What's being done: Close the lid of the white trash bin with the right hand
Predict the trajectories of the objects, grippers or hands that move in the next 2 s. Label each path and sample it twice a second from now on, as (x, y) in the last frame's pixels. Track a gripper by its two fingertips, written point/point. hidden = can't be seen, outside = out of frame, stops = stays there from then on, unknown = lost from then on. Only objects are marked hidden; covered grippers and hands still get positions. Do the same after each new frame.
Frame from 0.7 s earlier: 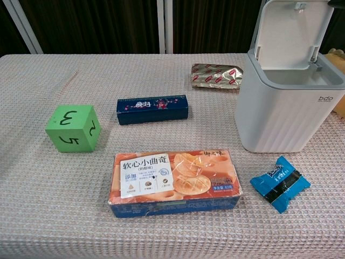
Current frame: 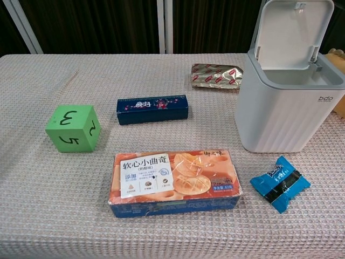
white trash bin lid: (292, 34) (293, 34) (296, 48) (296, 68) (296, 68)
black robot gripper: outside (318, 15)/(314, 2) (306, 37)/(300, 19) (293, 67)/(287, 43) (293, 68)/(287, 43)

